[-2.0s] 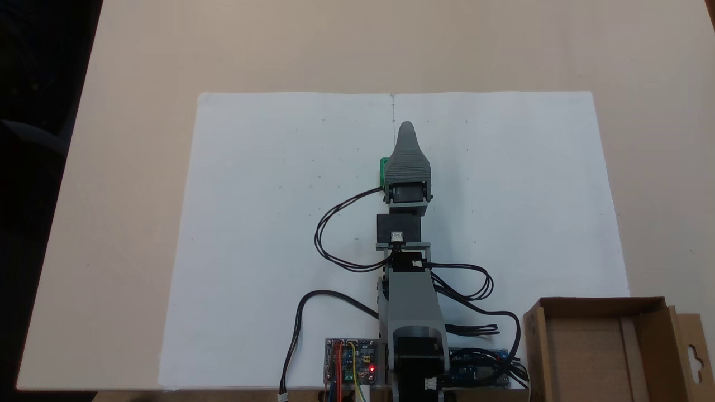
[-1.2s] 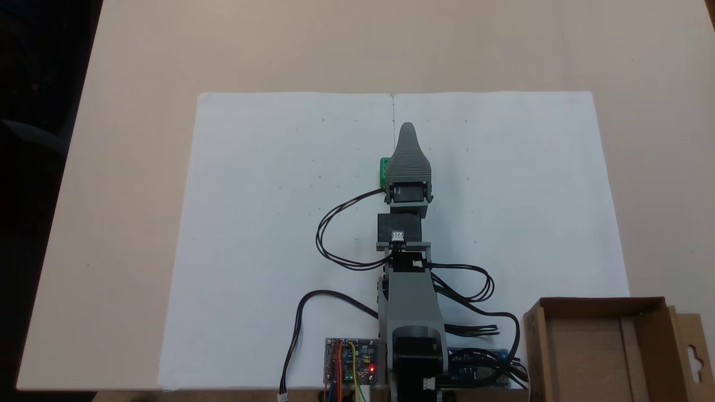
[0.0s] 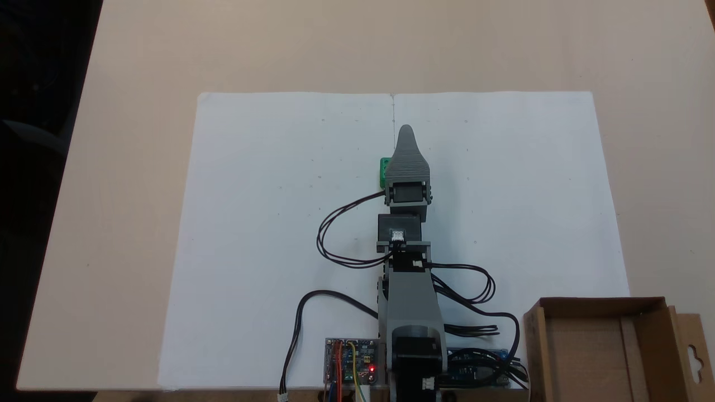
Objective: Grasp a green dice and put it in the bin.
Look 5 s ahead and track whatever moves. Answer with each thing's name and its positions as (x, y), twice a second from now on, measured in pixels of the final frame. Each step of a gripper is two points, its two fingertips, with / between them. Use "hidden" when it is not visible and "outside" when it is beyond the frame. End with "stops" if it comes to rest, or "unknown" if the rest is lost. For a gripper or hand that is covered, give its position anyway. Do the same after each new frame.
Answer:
gripper: (409, 123)/(407, 139) (412, 97)/(410, 129) (408, 107)/(407, 147) (406, 130)/(404, 170) (395, 133)/(393, 170) (391, 131)/(388, 166) (393, 133)/(388, 167) (395, 134)/(390, 166) (395, 138)/(390, 170) (395, 141)/(390, 172) (395, 146)/(391, 175)

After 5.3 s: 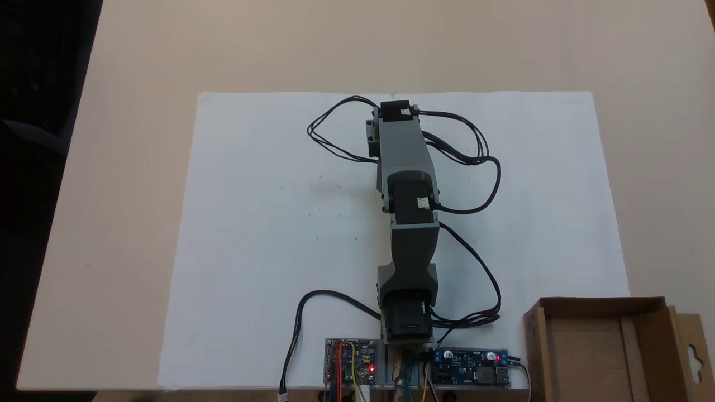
gripper: (396, 149)/(392, 176) (398, 154)/(394, 176) (397, 154)/(393, 176) (396, 159)/(393, 175) (432, 122)/(426, 138) (555, 106)/(539, 121) (662, 196)/(637, 203) (697, 291)/(668, 291) (661, 347)/(634, 342) (686, 352)/(631, 343) outside/(685, 255)

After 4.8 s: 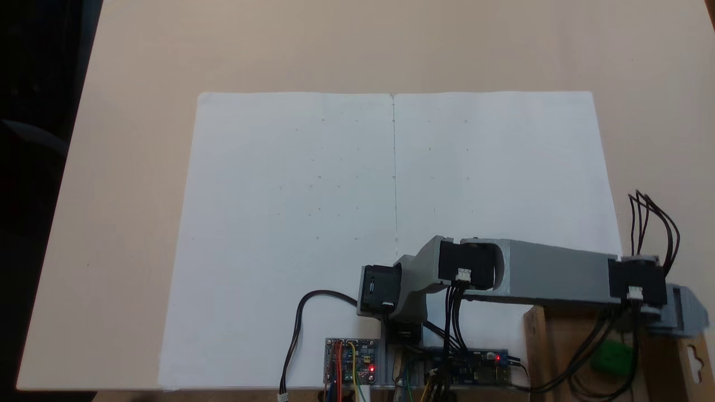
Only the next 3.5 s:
gripper: outside/(665, 320) (712, 115)/(666, 142) outside/(548, 39) (447, 40)/(436, 80) (437, 78)/(428, 108) (410, 119)/(404, 142) (411, 124)/(405, 137) (412, 125)/(405, 137)

